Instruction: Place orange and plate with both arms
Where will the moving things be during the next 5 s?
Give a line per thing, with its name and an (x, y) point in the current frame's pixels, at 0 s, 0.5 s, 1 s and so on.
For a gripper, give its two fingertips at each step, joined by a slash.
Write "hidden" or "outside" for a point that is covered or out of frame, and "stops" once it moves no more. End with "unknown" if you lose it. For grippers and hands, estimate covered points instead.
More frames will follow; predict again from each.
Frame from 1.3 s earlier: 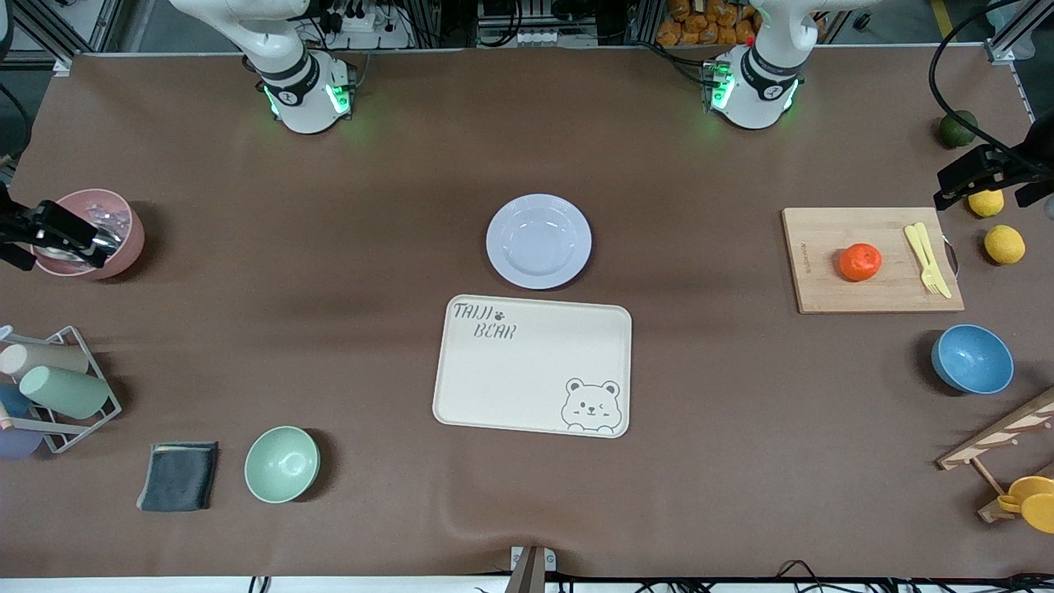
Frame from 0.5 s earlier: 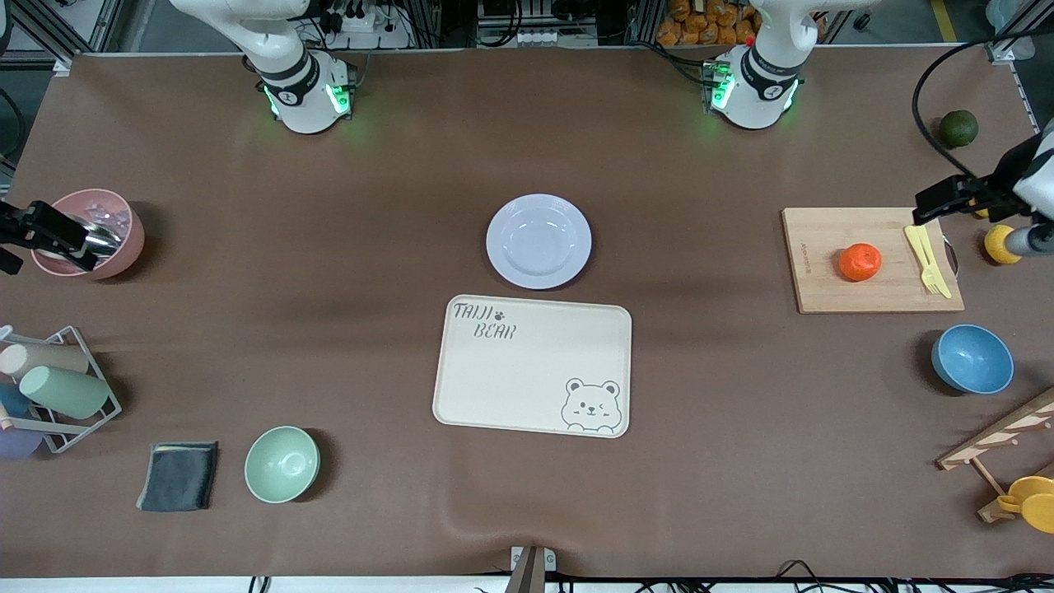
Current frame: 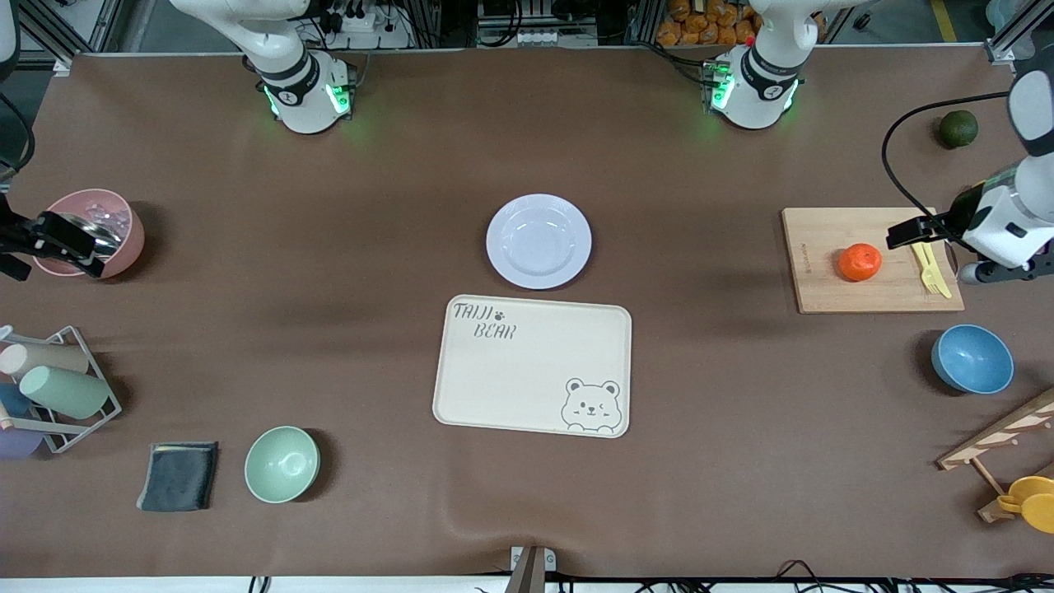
orange fruit: (860, 262) (860, 262) (860, 262) (860, 262) (860, 262) (860, 262) (861, 262) (822, 269) (764, 275) (657, 272) (576, 264)
robot's left gripper: (893, 244)/(948, 236) (873, 247)/(922, 239) (864, 254)/(909, 246) (855, 261)/(897, 252) (852, 262)/(893, 253) (846, 261)/(886, 252) (847, 261)/(875, 254) (839, 267)/(868, 262) (756, 265)/(787, 266) (632, 266)/(664, 264) (551, 250)/(581, 243)
robot's right gripper: (29, 274)/(97, 271) (37, 279)/(104, 276) (84, 275)/(141, 271) (133, 276)/(181, 271) (154, 273)/(201, 266) (201, 268)/(238, 261) (235, 260)/(265, 254) (276, 250)/(297, 248) (310, 250)/(324, 247) (337, 252)/(345, 248) (362, 254)/(367, 248)

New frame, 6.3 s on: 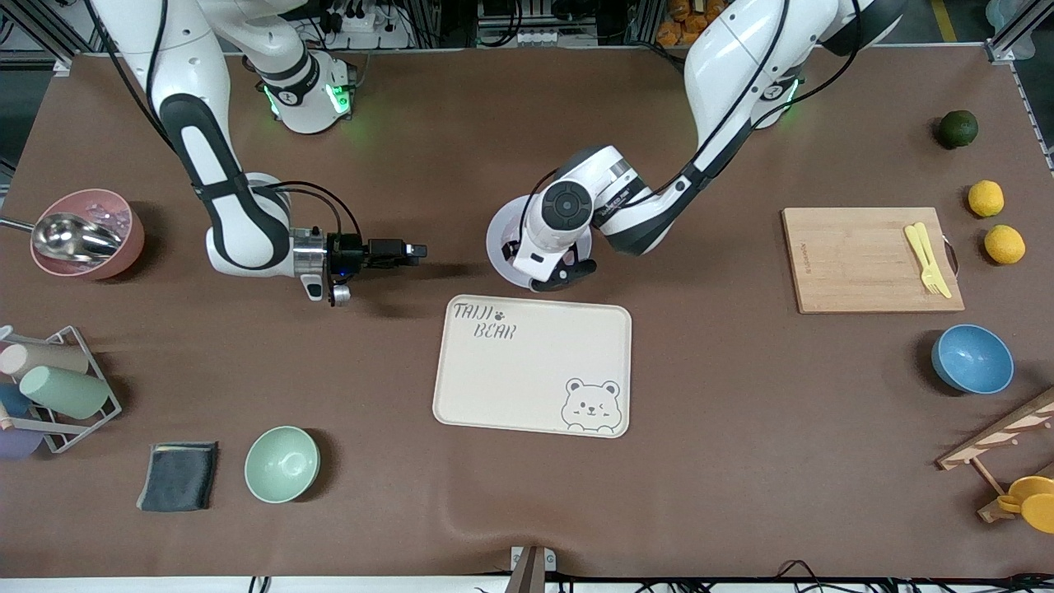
orange fruit: hidden hidden (537, 249) (537, 249) (537, 249) (538, 249) (544, 252) (550, 255) (550, 269) (548, 286) (544, 326)
white round plate: (538, 241) (538, 241) (538, 241) (538, 241) (538, 241) (539, 241) (541, 243) (543, 245) (542, 258) (541, 274) (540, 312)
robot's left gripper: (517, 253)/(556, 239) (574, 297)/(619, 278) (722, 316)/(774, 295) (839, 281)/(903, 265) (906, 235)/(976, 223) (899, 234)/(968, 223) (909, 225)/(979, 213) stops
robot's right gripper: (419, 259)/(427, 251) (446, 256)/(456, 247) (467, 255)/(478, 246) (477, 254)/(488, 246) (481, 256)/(491, 249) (491, 255)/(499, 249) (495, 255)/(497, 253) (498, 254)/(499, 254) (504, 257)/(504, 256) (492, 269)/(493, 268) (487, 322)/(487, 322)

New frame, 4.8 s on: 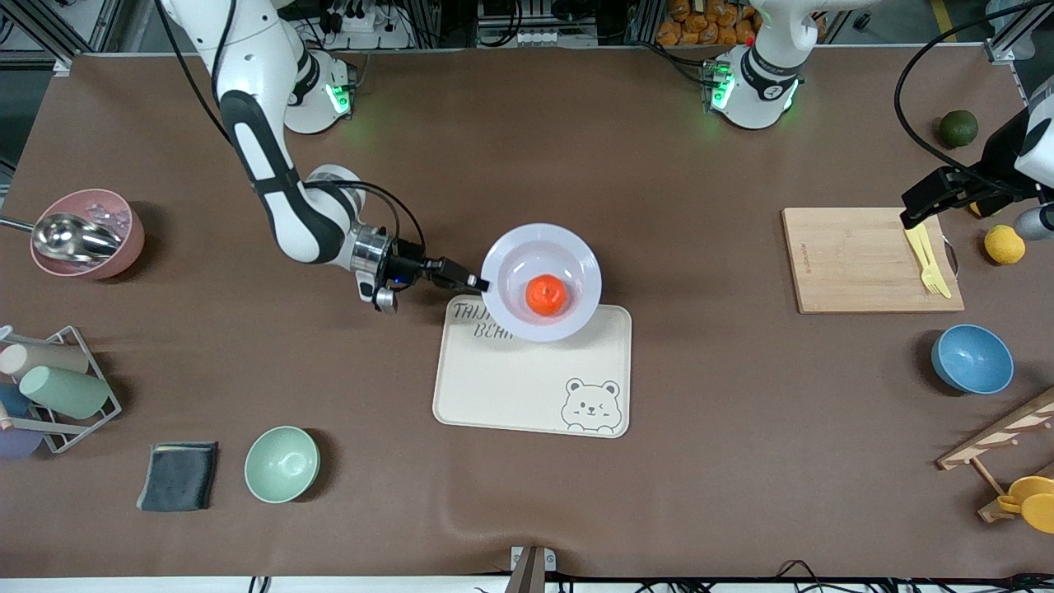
orange fruit: (547, 295) (543, 351) (549, 360) stops
white round plate: (540, 282) (539, 337) (545, 348) stops
robot's right gripper: (489, 286)/(489, 286) (488, 345)/(489, 345) (498, 348)/(498, 348) (489, 352)/(495, 349) (472, 356)/(479, 353) (443, 352)/(451, 352) (367, 347)/(374, 346) (317, 348)/(326, 345) (256, 354)/(283, 345) (151, 361)/(195, 349) (84, 296)/(141, 287)

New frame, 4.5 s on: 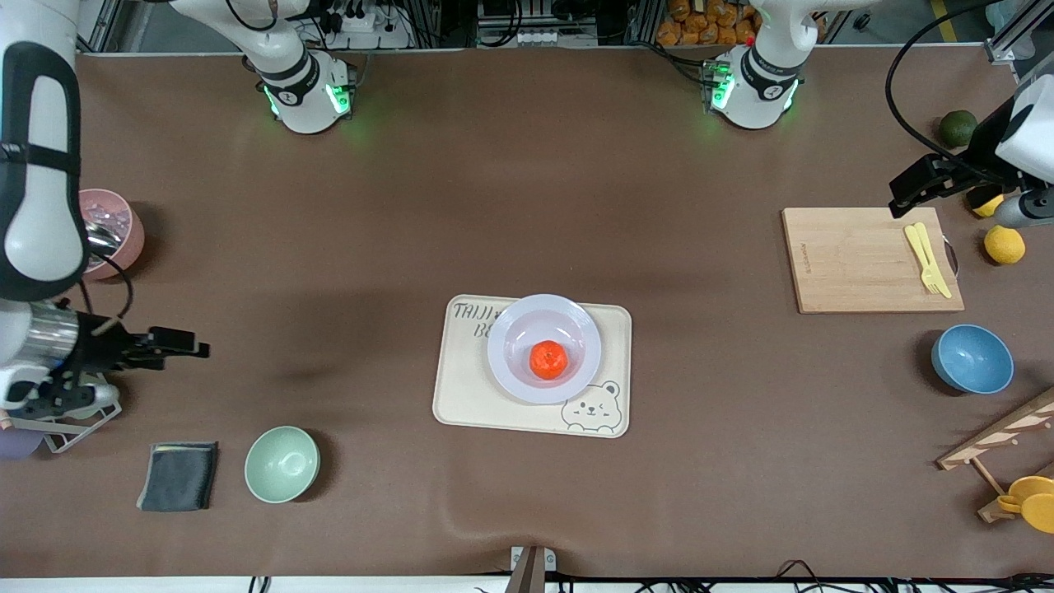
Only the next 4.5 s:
robot's right gripper: (162, 362)/(204, 351) (89, 305)/(144, 295) (43, 252)/(108, 246) (33, 246)/(100, 242) (17, 243)/(87, 241) (15, 244)/(86, 242) (15, 244)/(86, 242) (21, 245)/(91, 242) (27, 247)/(98, 243) unknown

